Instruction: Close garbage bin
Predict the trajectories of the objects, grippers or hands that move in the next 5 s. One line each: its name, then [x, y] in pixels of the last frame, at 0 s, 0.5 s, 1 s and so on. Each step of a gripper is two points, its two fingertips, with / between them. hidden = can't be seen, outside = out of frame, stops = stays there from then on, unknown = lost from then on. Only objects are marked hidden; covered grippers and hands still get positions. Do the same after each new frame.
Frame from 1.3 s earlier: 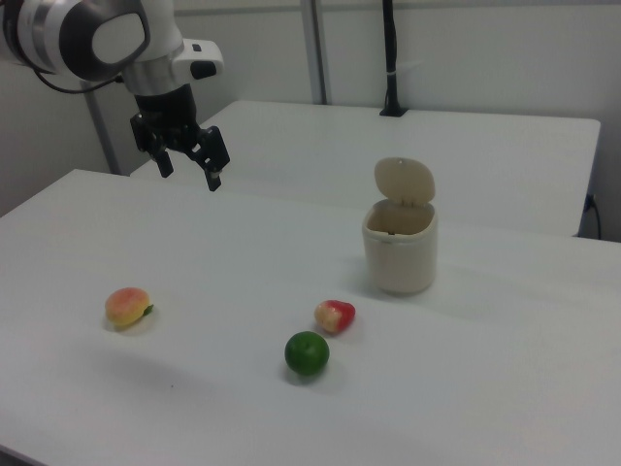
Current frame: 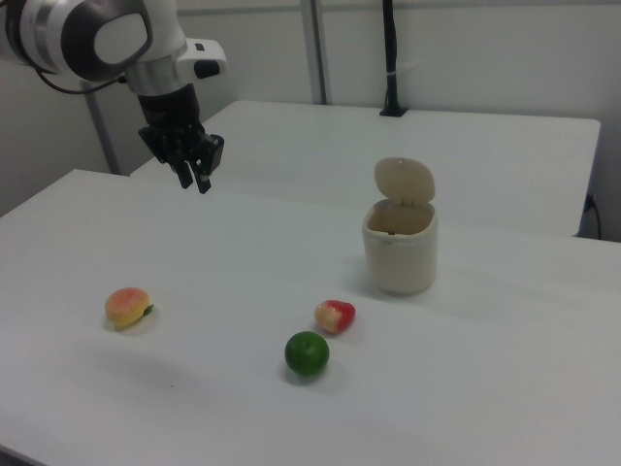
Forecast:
gripper: [206, 188]/[190, 184] [199, 180]/[199, 180] [229, 163]/[228, 163] [288, 148]/[288, 148] [343, 129]/[342, 129] [378, 126]/[377, 126] [391, 130]/[391, 130] [402, 140]/[401, 140] [405, 154]/[405, 153] [403, 159]/[403, 159] [400, 174]/[400, 174]

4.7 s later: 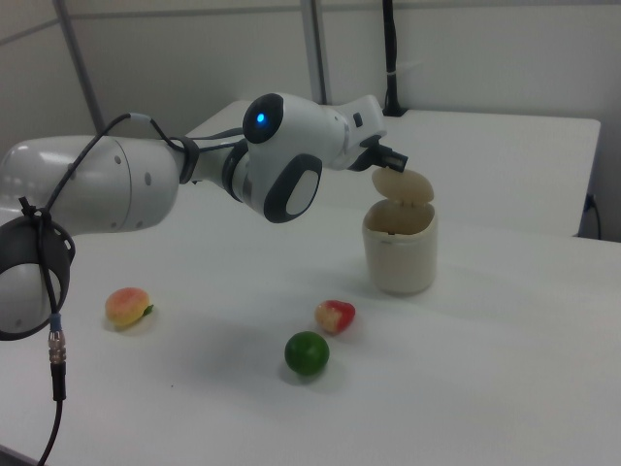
cream garbage bin lid: [403, 186] [402, 196] [401, 205] [400, 215] stops
gripper: [402, 163]/[401, 162] [401, 183]/[400, 183] [399, 204]/[398, 204] [395, 221]/[395, 221] [394, 227]/[394, 227] [394, 225]/[394, 225] [382, 195]/[381, 195] [349, 180]/[322, 166] [290, 167]/[254, 142] [216, 159]/[182, 134] [178, 176]/[142, 158]

